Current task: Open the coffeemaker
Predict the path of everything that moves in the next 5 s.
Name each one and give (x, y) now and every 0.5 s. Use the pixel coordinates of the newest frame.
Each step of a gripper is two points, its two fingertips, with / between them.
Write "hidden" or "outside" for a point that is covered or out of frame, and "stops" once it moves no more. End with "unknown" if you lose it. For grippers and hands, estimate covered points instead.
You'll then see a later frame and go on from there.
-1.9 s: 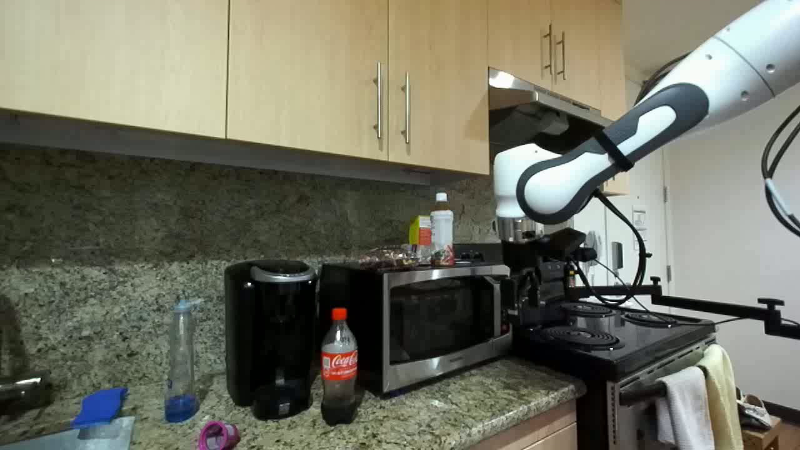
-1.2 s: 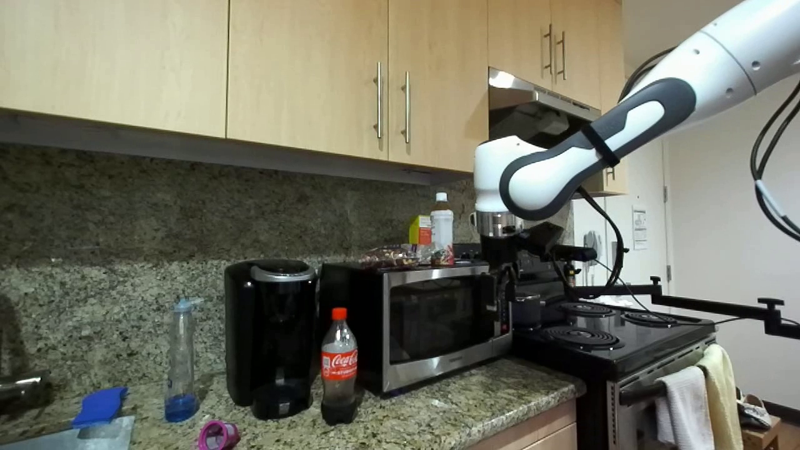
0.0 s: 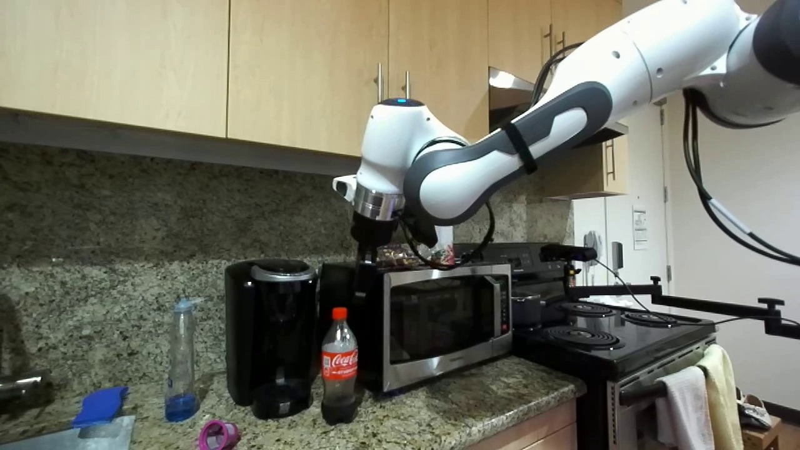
gripper: (360, 272)/(356, 301) (338, 271)/(338, 302) (321, 265)/(320, 297) (312, 267)/(313, 301) (300, 255)/(300, 291) (291, 245)/(288, 282) (283, 229)/(280, 266) (279, 270)/(278, 309) (292, 260)/(293, 298) (305, 249)/(307, 285) (293, 246)/(290, 284)

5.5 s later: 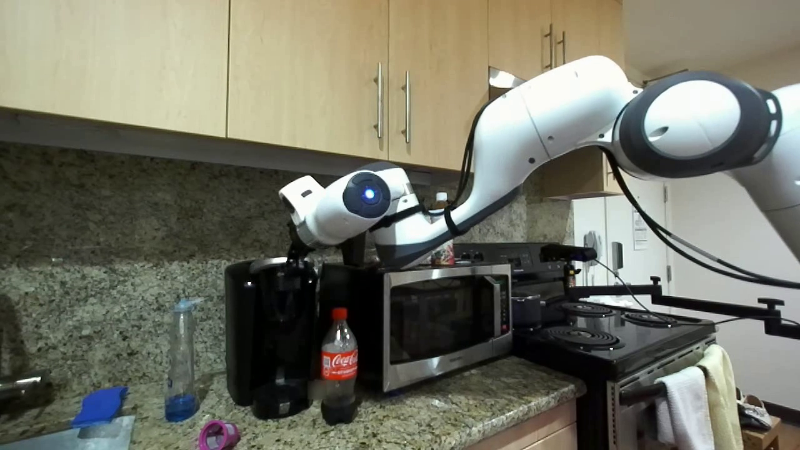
gripper: (291, 226)/(285, 264) (282, 187)/(274, 226) (275, 205)/(264, 243) (266, 188)/(253, 227) (283, 203)/(276, 241) (295, 198)/(291, 236) (290, 192)/(286, 229) (281, 187)/(276, 225) (294, 206)/(289, 243) (309, 237)/(307, 273) (304, 230)/(302, 266)

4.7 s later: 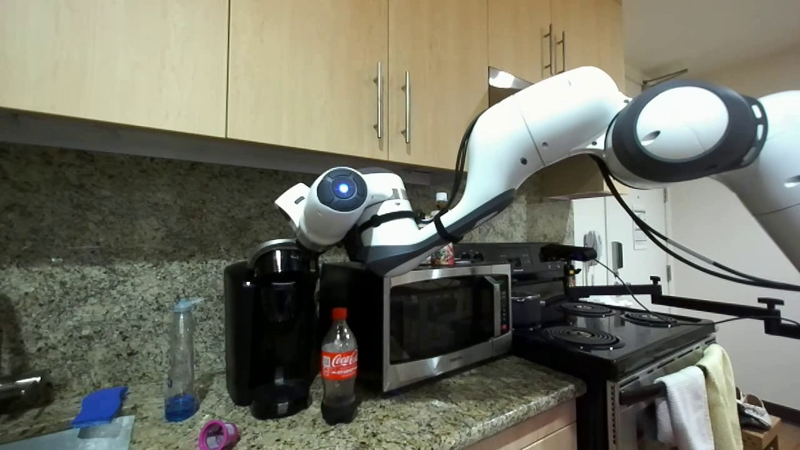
gripper: (305, 235)/(304, 271) (304, 227)/(302, 263) (306, 223)/(301, 258) (296, 222)/(290, 254) (291, 226)/(283, 255) (292, 232)/(284, 257) (320, 226)/(316, 245) (383, 225)/(391, 234) (435, 222)/(441, 225) (456, 236)/(449, 238) (485, 260)/(471, 262)

